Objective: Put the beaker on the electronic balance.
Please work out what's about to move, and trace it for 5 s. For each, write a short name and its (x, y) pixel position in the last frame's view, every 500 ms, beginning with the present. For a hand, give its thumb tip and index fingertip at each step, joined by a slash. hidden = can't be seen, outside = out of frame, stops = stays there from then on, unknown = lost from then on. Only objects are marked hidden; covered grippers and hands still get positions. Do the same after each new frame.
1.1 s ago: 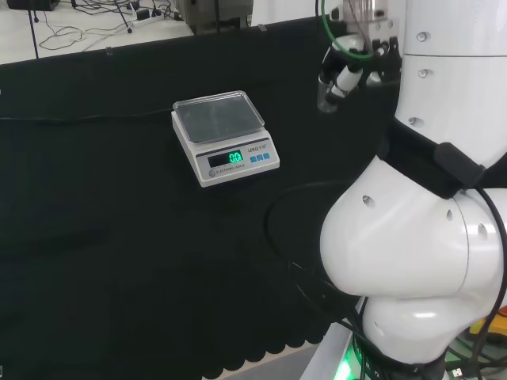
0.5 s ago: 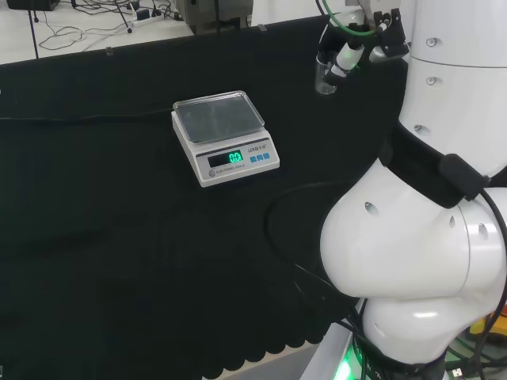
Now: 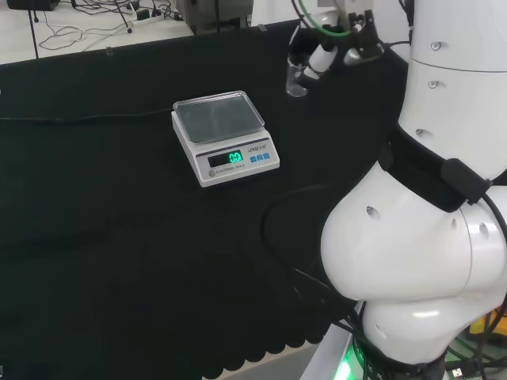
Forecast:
clear glass beaker: (297, 75) (264, 83) (238, 92) (230, 98) (226, 102) (226, 102) (225, 100) stops
five-fingered robot hand: (300, 82)/(294, 63) (269, 90)/(260, 70) (243, 99)/(234, 79) (234, 103)/(225, 85) (231, 107)/(222, 89) (230, 107)/(221, 90) (229, 104)/(218, 83) (228, 100)/(213, 74) (239, 88)/(222, 55) (256, 69)/(238, 30) (274, 50)/(255, 5)

